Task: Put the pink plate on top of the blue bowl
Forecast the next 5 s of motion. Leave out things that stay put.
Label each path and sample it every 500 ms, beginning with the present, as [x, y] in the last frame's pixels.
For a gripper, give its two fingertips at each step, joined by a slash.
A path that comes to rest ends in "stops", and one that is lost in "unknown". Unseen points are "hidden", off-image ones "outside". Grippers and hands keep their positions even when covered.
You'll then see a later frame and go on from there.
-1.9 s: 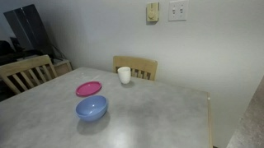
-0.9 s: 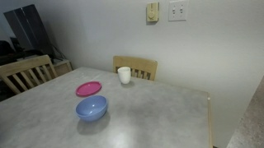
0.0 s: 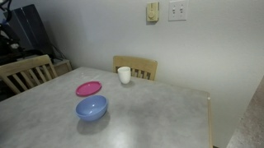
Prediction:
gripper: [19, 54]/outside [38, 72]/[12, 76] [39, 71]/[13, 76] [58, 65]/[40, 74] [72, 67]/[58, 76] [81, 70]/[69, 78] [82, 72]/[70, 80] [81, 74]/[69, 82] [79, 82]/[68, 89] [84, 89]/[73, 96] [86, 90]/[75, 97]

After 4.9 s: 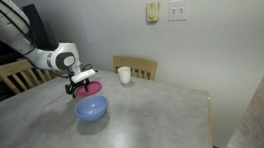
pink plate: [89, 89] [89, 89] [89, 88] [89, 88] [90, 87] [91, 86] [91, 86] [93, 83] [91, 81] [88, 79] [85, 78]
gripper: [86, 91]/[75, 97] [86, 90]/[75, 97] [86, 90]/[75, 96] [86, 90]/[74, 96] [85, 90]/[76, 94] [82, 91]/[79, 92] [82, 91]/[80, 92] [84, 88]/[82, 89] [83, 78]/[81, 79] [79, 77]/[77, 78] [73, 82]/[71, 83]

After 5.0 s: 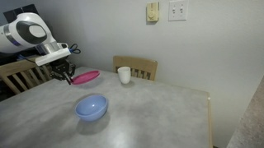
pink plate: [85, 78] [88, 84] [90, 89] [93, 95] [90, 98] [88, 100] [89, 100] [90, 100] [91, 101] stops
gripper: [73, 82]/[71, 83] [72, 89]/[70, 90] [76, 99]/[74, 100] [78, 99]/[76, 100] [74, 103]/[72, 104] [73, 102]/[71, 102] [74, 100]/[72, 101] [75, 103]/[73, 103] [76, 102]/[74, 103] [79, 102]/[71, 104] [82, 93]/[66, 99]

